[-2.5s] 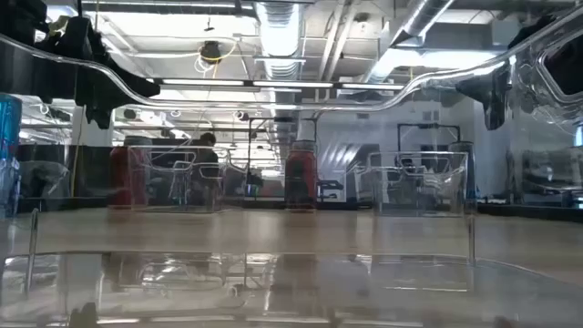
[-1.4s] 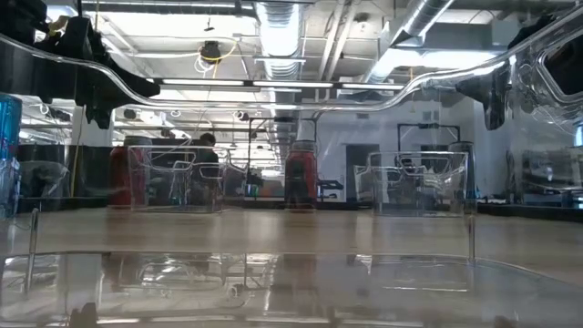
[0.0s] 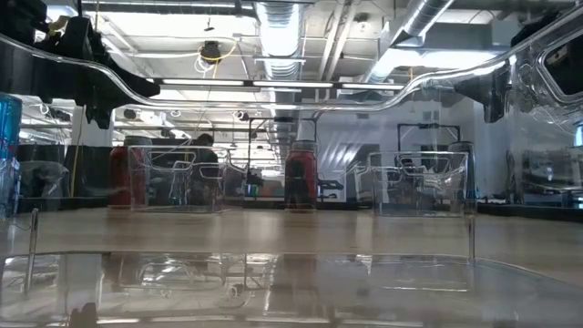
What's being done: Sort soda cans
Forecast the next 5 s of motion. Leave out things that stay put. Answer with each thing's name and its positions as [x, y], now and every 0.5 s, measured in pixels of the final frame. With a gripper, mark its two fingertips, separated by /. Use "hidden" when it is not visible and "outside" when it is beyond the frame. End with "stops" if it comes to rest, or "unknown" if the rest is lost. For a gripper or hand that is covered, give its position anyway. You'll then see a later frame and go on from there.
robot's left gripper: [157, 97]/[157, 96] [158, 85]/[158, 85] [160, 45]/[160, 45] [187, 35]/[187, 35] [213, 69]/[219, 66] [230, 78]/[238, 75] [268, 114]/[279, 112] [288, 121]/[301, 122] [295, 132]/[308, 128] [298, 137]/[309, 135] [299, 143]/[311, 141]
robot's right gripper: [456, 86]/[455, 87] [459, 30]/[458, 33] [438, 31]/[437, 33] [436, 9]/[436, 12] [428, 31]/[423, 48] [422, 50]/[422, 70] [414, 53]/[418, 66] [410, 55]/[417, 67] stops

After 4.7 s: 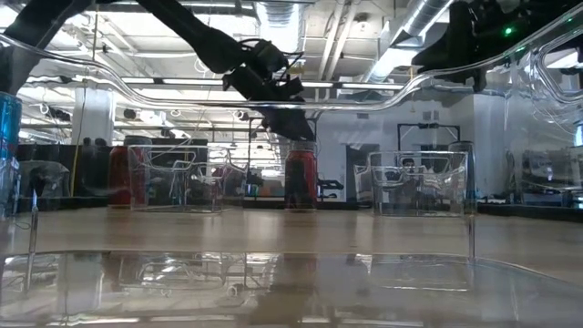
slim silver can: [303, 174] [303, 174] [302, 174] [299, 170] [275, 121] [230, 107] [207, 141] [194, 170] stops
robot's left gripper: [299, 141]/[311, 140] [298, 150]/[309, 149] [299, 149]/[308, 147] [294, 141]/[303, 140] [265, 92]/[274, 91] [226, 81]/[237, 79] [198, 112]/[211, 111] [186, 139]/[199, 140] [185, 138]/[201, 139] [186, 128]/[205, 128] [156, 113]/[177, 117]

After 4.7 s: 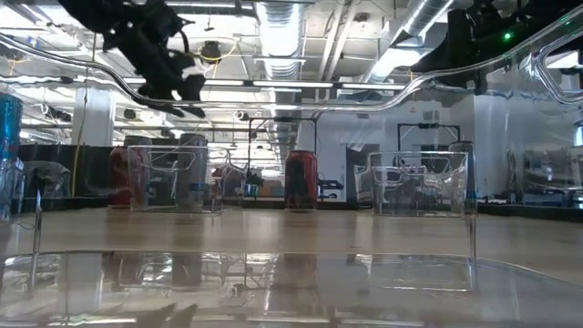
robot's left gripper: [182, 114]/[201, 116] [147, 117]/[169, 120] [142, 117]/[169, 117] [136, 120]/[166, 119] [165, 104]/[189, 106] [132, 95]/[160, 101] [128, 122]/[156, 133] [128, 130]/[154, 140] [127, 129]/[156, 139] [124, 129]/[155, 138] [123, 134]/[154, 142]
robot's right gripper: [410, 67]/[418, 77] [410, 67]/[418, 77] [409, 68]/[419, 81] [411, 85]/[423, 94] [411, 87]/[423, 95] [411, 87]/[423, 96] [412, 94]/[422, 102] [414, 103]/[425, 110] [416, 107]/[427, 115] [416, 107]/[427, 115] [414, 103]/[424, 112]

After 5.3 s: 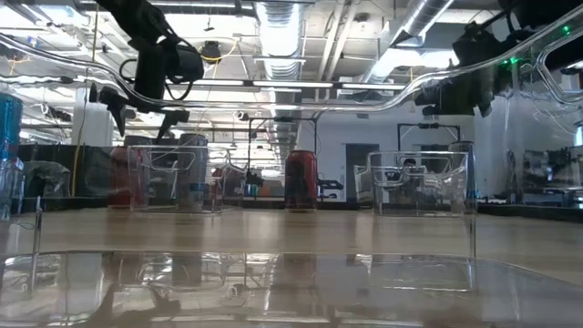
slim silver can: [137, 172] [137, 172] [137, 172] [138, 170] [145, 144] [169, 108] [196, 85] [225, 98] [229, 135] [220, 159] [218, 164]
robot's left gripper: [123, 135]/[155, 142] [120, 137]/[153, 144] [120, 142]/[152, 149] [126, 145]/[150, 150] [134, 115]/[158, 119] [153, 75]/[173, 76] [189, 55]/[205, 52] [223, 76]/[236, 75] [222, 114]/[237, 116] [215, 133]/[231, 135] [214, 139]/[231, 141]
robot's right gripper: [414, 101]/[423, 111] [415, 103]/[424, 112] [415, 104]/[424, 113] [416, 106]/[425, 115] [416, 107]/[425, 115] [415, 103]/[424, 113] [413, 107]/[423, 119] [406, 117]/[417, 128] [404, 124]/[416, 135] stops

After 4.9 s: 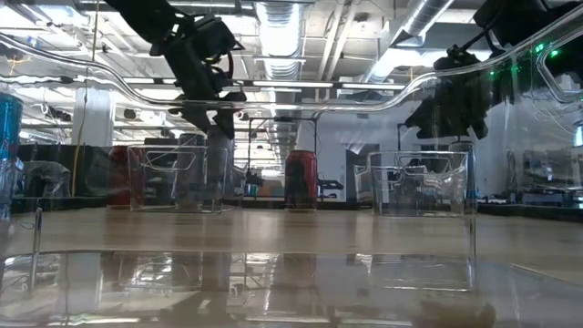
robot's left gripper: [213, 136]/[230, 137] [217, 147]/[235, 149] [219, 129]/[240, 131] [214, 79]/[231, 77] [222, 89]/[236, 85] [223, 122]/[234, 117] [224, 123]/[233, 119] [222, 126]/[230, 123] [222, 126]/[230, 123] [218, 130]/[226, 127] [216, 131]/[224, 129]
robot's right gripper: [404, 124]/[416, 135] [405, 125]/[417, 136] [404, 124]/[417, 136] [404, 123]/[417, 135] [399, 100]/[414, 110] [434, 102]/[453, 104] [442, 125]/[463, 124] [424, 114]/[449, 118] [418, 128]/[441, 126] [447, 151]/[470, 142] [441, 152]/[467, 146]

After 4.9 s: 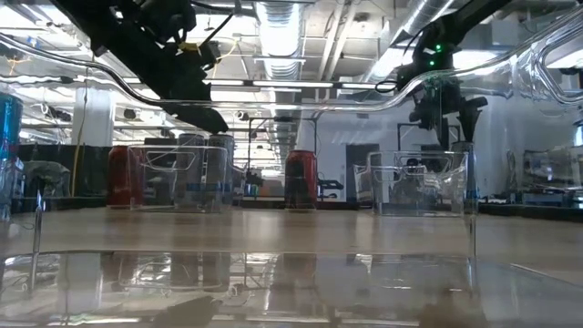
robot's left gripper: [217, 131]/[224, 129] [216, 132]/[224, 129] [214, 134]/[221, 132] [209, 138]/[216, 137] [211, 136]/[216, 134] [214, 133]/[220, 131] [213, 134]/[218, 132] [214, 133]/[220, 130] [213, 134]/[218, 132] [212, 136]/[217, 133] [208, 139]/[212, 137]
robot's right gripper: [442, 152]/[468, 146] [440, 151]/[467, 146] [439, 146]/[467, 141] [440, 147]/[469, 140] [441, 146]/[468, 141] [422, 120]/[442, 119] [435, 150]/[455, 147] [434, 145]/[458, 141] [446, 123]/[462, 120] [419, 124]/[422, 124] [421, 115]/[422, 115]

